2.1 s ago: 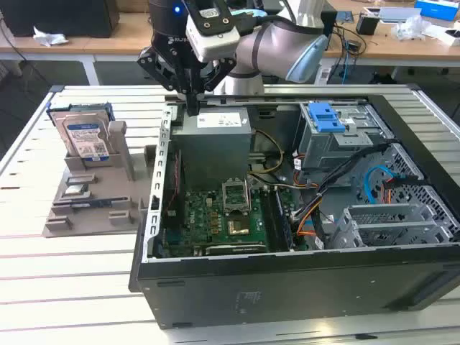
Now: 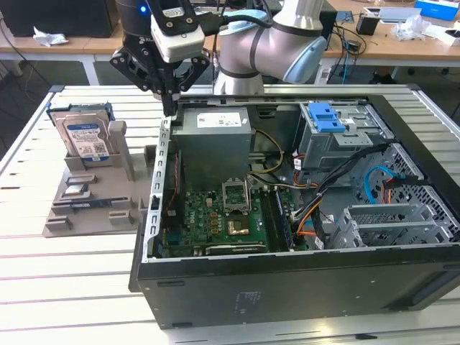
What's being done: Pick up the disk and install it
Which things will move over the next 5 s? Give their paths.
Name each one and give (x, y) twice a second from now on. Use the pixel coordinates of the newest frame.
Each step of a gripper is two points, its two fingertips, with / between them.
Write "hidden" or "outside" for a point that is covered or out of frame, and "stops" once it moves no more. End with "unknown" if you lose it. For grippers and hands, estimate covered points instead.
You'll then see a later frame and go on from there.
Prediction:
gripper: (172, 113)/(172, 113) (166, 113)/(165, 113) (160, 113)/(160, 113) (154, 114)/(153, 114) (149, 114)/(148, 114) (144, 114)/(144, 114) (140, 114)/(139, 114) (134, 114)/(133, 114) (126, 114)/(126, 114) (115, 114)/(115, 114) (109, 114)/(109, 114)

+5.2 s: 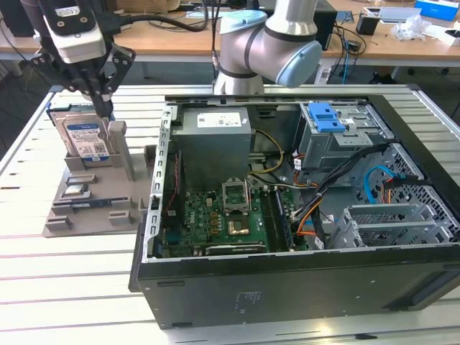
gripper: (106, 114)/(106, 114) (97, 114)/(97, 114) (91, 114)/(91, 114) (82, 114)/(81, 114) (75, 115)/(75, 115) (68, 115)/(68, 115) (61, 115)/(61, 115) (53, 115)/(52, 115) (47, 113)/(47, 113) (42, 110)/(42, 110) (41, 108)/(40, 108)

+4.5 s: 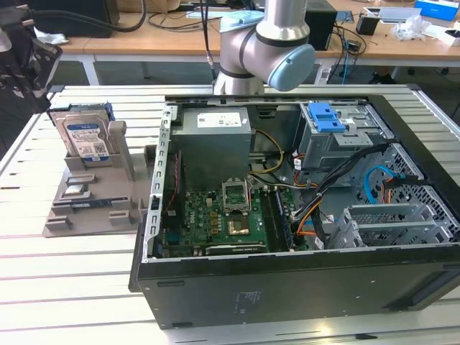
gripper: (42, 110)/(42, 110) (41, 108)/(40, 108) (41, 106)/(40, 106) (41, 106)/(41, 106) (42, 105)/(42, 105) (47, 101)/(46, 101) stops

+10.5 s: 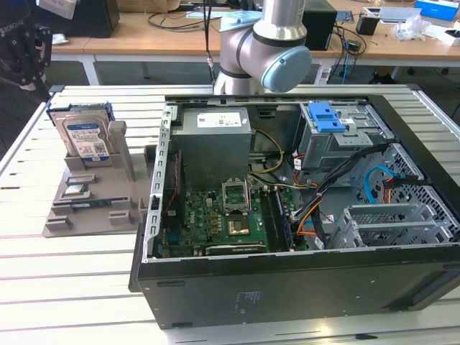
gripper: (43, 100)/(42, 101) (42, 100)/(42, 101) (42, 101)/(42, 101) (42, 101)/(42, 101) (42, 101)/(42, 101) (44, 99)/(40, 103) (46, 94)/(36, 107) (50, 90)/(40, 103) (52, 87)/(43, 100) stops

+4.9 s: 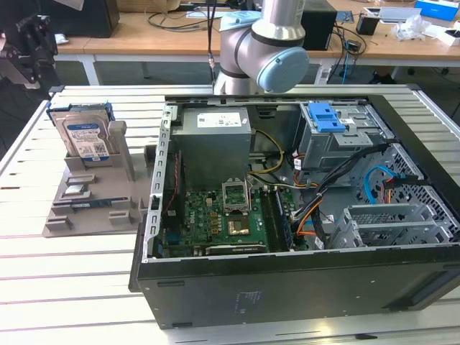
gripper: (54, 87)/(44, 100) (54, 88)/(45, 100) (55, 89)/(46, 101) (55, 90)/(46, 103) (56, 91)/(47, 104) (57, 93)/(48, 106) (59, 93)/(50, 105) (61, 96)/(53, 108) (64, 99)/(56, 111) (66, 101)/(59, 112) (67, 102)/(60, 114)

